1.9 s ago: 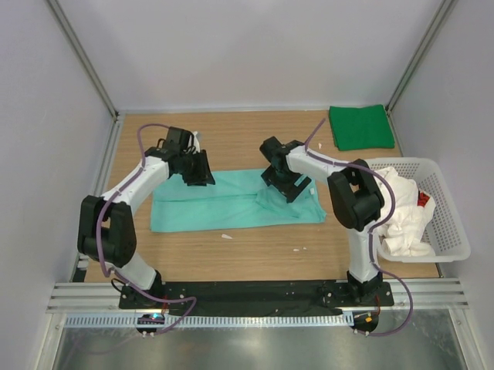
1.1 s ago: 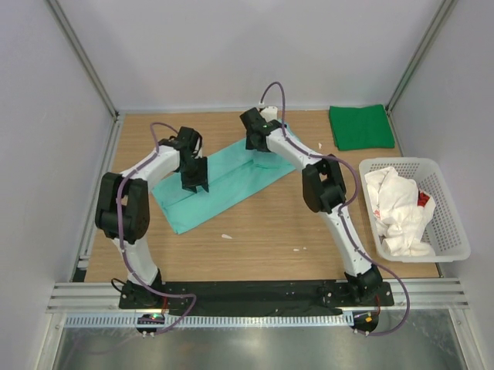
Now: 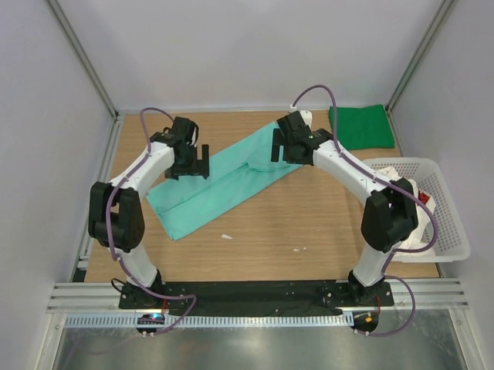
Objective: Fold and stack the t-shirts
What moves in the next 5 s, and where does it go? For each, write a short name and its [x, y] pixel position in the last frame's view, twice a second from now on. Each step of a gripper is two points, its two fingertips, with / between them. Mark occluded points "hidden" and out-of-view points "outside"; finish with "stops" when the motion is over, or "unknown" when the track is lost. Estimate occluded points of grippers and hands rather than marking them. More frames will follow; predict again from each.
teal t-shirt: [225, 179] [228, 181] [249, 190] [266, 191] [262, 186] [258, 185] stops
robot's left gripper: [182, 179]/[207, 177] [179, 190]/[203, 190] [214, 219]/[238, 215] [249, 204]/[270, 194] [200, 189]/[218, 175] [217, 217]/[230, 208] [222, 242]/[233, 235] [226, 245]/[236, 236] [229, 246]/[238, 237] [232, 248]/[240, 242] [233, 247]/[233, 247]
robot's right gripper: [278, 158]/[304, 160] [282, 157]/[309, 159] [274, 153]/[298, 157] [263, 149]/[285, 151] [238, 143]/[260, 141] [265, 132]/[284, 141] [293, 223]/[307, 228] [292, 235]/[300, 240] [290, 239]/[297, 244] [289, 242]/[295, 246] [294, 245]/[294, 245]

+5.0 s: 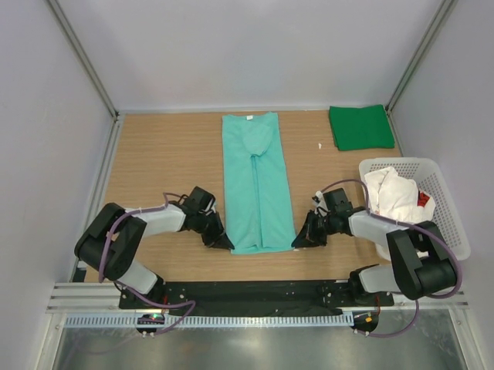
teal t-shirt: [258, 185] [255, 160] [252, 151] [252, 146] [253, 144] [253, 144] [253, 144] [253, 160] [253, 176] [252, 182] [252, 182]
robot's left gripper: [233, 247]/[233, 247] [239, 198]/[239, 198] [229, 160]/[229, 160] [233, 156]/[233, 156] [228, 151]/[232, 144] [224, 145]/[229, 140] [243, 164]/[244, 163] [242, 181]/[243, 180] [237, 216]/[239, 214] [245, 199]/[246, 197] [248, 185]/[248, 183]
robot's right gripper: [294, 245]/[294, 245] [283, 196]/[283, 196] [280, 151]/[280, 151] [278, 151]/[278, 151] [278, 138]/[280, 141] [283, 139]/[288, 145] [269, 163]/[269, 164] [273, 180]/[273, 180] [285, 216]/[285, 216] [276, 192]/[276, 192] [266, 183]/[266, 183]

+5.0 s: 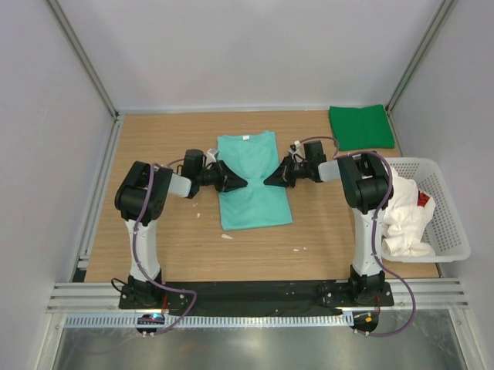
teal t-shirt: [252, 182] [255, 179] [255, 179] [262, 183] [266, 186] [256, 191] [239, 197] [241, 195] [247, 188] stops
robot's left gripper: [247, 185]/[247, 183] [239, 186]/[240, 184] [253, 192]/[254, 191] [243, 229]/[243, 229] [248, 210]/[249, 209] [249, 227]/[249, 227] [241, 225]/[245, 222] [246, 208]/[248, 206] [241, 201]/[246, 195] [221, 218]/[229, 208] [215, 231]/[219, 217]
robot's right gripper: [266, 183]/[266, 183] [269, 178]/[269, 178] [255, 189]/[255, 189] [270, 211]/[270, 211] [267, 218]/[267, 218] [273, 234]/[273, 235] [267, 208]/[268, 208] [258, 194]/[258, 194] [266, 195]/[269, 197] [280, 199]/[290, 204] [287, 229]/[296, 239]

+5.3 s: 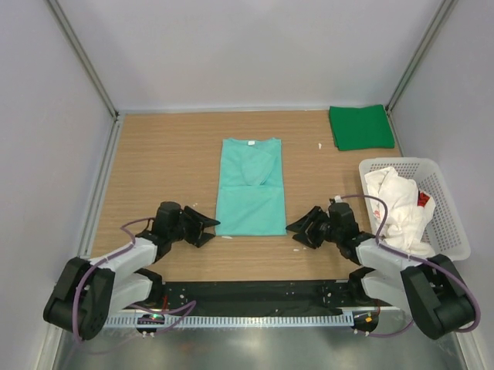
teal t-shirt: [251, 188] [251, 188] [251, 188] [251, 188] [251, 188] [252, 190] [253, 194] [250, 212] [247, 227] [246, 221] [245, 206]
robot's left gripper: [215, 234]/[219, 222] [217, 234]/[221, 225] [218, 234]/[221, 226] [218, 234]/[220, 228] [218, 234]/[220, 229] [219, 232]/[219, 232] [217, 230]/[217, 230] [212, 244]/[212, 244] [204, 262]/[204, 262] [209, 244]/[209, 244] [211, 204]/[211, 204]
robot's right gripper: [288, 228]/[294, 236] [283, 227]/[288, 233] [284, 230]/[290, 237] [282, 231]/[287, 238] [285, 229]/[288, 237] [285, 232]/[285, 232] [288, 238]/[288, 238] [289, 258]/[289, 258] [294, 270]/[294, 270] [286, 259]/[286, 259] [278, 215]/[278, 215]

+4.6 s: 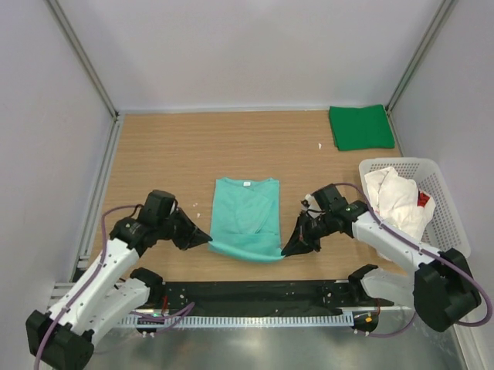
teal t-shirt: [246, 220] [245, 203] [245, 184] [244, 198] [240, 229] [236, 234] [239, 210] [242, 192] [243, 189] [244, 190] [244, 193]
robot's left gripper: [211, 238]/[211, 238] [212, 200]/[212, 200] [215, 178]/[215, 178] [207, 211]/[207, 211] [196, 248]/[196, 248] [198, 228]/[198, 228] [220, 164]/[220, 164] [237, 156]/[238, 156] [224, 131]/[235, 125] [228, 163]/[231, 161] [231, 197]/[234, 196]
robot's right gripper: [283, 254]/[283, 254] [276, 210]/[276, 210] [270, 193]/[270, 193] [273, 230]/[273, 230] [279, 274]/[279, 274] [267, 251]/[267, 251] [275, 195]/[276, 196] [280, 186]/[280, 186] [296, 194]/[304, 199] [272, 184]/[277, 187] [277, 198]/[282, 200]

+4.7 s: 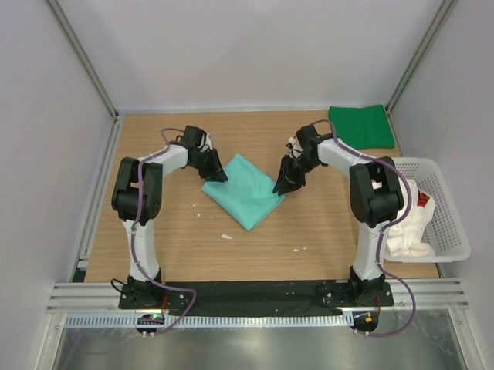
teal t-shirt: [244, 191] [244, 195] [245, 199] [245, 203] [245, 207] [245, 208] [247, 211] stops
robot's left gripper: [226, 181]/[229, 180] [229, 197]/[235, 195] [228, 189]/[229, 188] [222, 202]/[222, 201] [230, 192]/[232, 190] [234, 219]/[235, 219] [231, 195]/[233, 193] [225, 205]/[227, 203] [238, 170]/[239, 169] [235, 177]/[236, 175] [220, 172]/[227, 168]
robot's right gripper: [274, 192]/[278, 194] [277, 203]/[281, 204] [237, 202]/[238, 202] [250, 228]/[251, 228] [244, 225]/[245, 225] [265, 233]/[266, 234] [264, 210]/[265, 211] [285, 209]/[287, 210] [266, 200]/[267, 201] [280, 215]/[282, 216] [257, 188]/[262, 190]

